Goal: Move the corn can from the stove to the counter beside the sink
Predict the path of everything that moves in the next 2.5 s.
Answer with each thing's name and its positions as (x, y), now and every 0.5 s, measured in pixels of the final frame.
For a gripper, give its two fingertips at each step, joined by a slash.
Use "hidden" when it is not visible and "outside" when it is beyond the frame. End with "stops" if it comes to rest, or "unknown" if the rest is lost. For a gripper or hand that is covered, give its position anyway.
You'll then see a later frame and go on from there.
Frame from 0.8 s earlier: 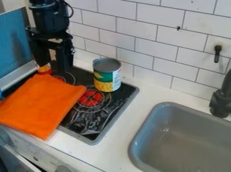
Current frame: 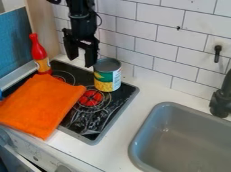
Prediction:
corn can: (107, 75) (110, 76) (112, 77) (119, 80) (136, 89) (142, 93)
black robot gripper: (73, 60)/(89, 67) (77, 62)/(92, 69) (81, 65)/(95, 71) (89, 69)/(102, 75) (106, 78)/(119, 83) (102, 76)/(118, 82)

